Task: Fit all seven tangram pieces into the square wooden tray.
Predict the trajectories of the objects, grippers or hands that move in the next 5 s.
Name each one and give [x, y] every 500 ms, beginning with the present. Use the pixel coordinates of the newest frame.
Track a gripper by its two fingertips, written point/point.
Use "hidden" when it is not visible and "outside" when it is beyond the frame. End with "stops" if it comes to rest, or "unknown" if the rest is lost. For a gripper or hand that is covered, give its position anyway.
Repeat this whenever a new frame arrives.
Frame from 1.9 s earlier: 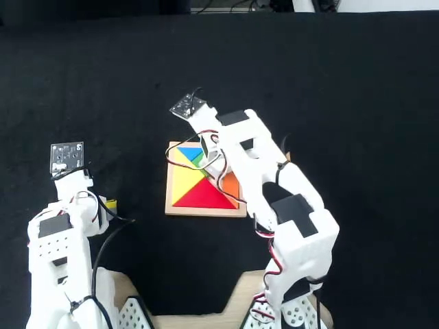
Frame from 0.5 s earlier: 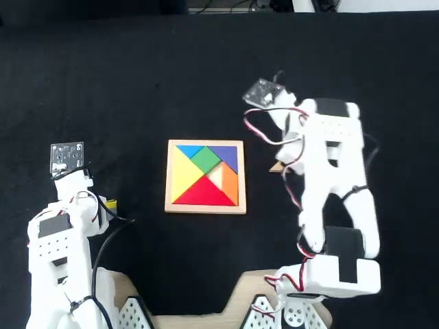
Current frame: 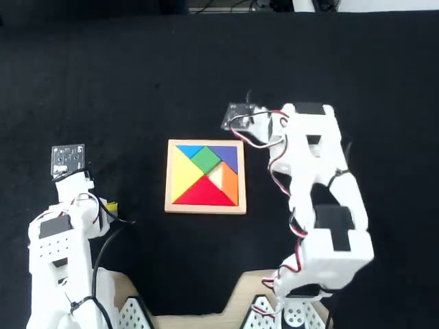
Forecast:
right gripper: [286, 163]/[289, 144] [283, 166]/[287, 149] [288, 161]/[296, 145] [295, 154]/[309, 140] [296, 153]/[311, 140] [296, 153]/[310, 143] [296, 154]/[309, 145] [297, 154]/[308, 145] [297, 151]/[308, 142] [296, 149]/[307, 140] [275, 154]/[287, 146]

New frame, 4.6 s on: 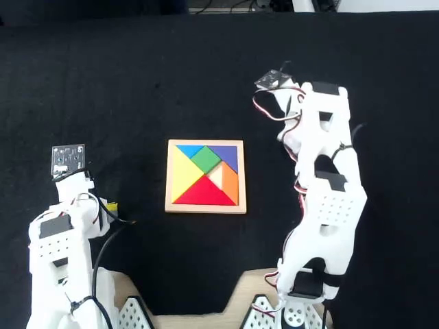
left gripper: [89, 212]/[115, 204] [89, 212]/[115, 204] [89, 212]/[115, 204] [89, 212]/[115, 204] [89, 212]/[115, 204] [89, 212]/[115, 204] [89, 212]/[115, 204] [89, 212]/[116, 204] [84, 201]/[115, 193] [57, 147]/[104, 140] [68, 149]/[112, 143]
right gripper: [296, 149]/[307, 139] [270, 156]/[282, 148] [244, 162]/[257, 157] [218, 169]/[233, 166] [212, 175]/[226, 170] [209, 177]/[224, 170] [214, 167]/[231, 159] [240, 134]/[262, 128] [267, 142]/[291, 137] [294, 130]/[317, 129] [291, 141]/[311, 141]

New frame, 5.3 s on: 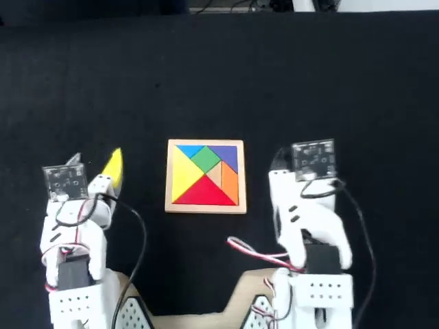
left gripper: [80, 153]/[119, 148] [94, 185]/[135, 182] [103, 209]/[143, 207] [103, 217]/[143, 215] stops
right gripper: [282, 148]/[300, 148] [280, 183]/[297, 182] [277, 211]/[294, 210] [276, 221]/[292, 221] stops

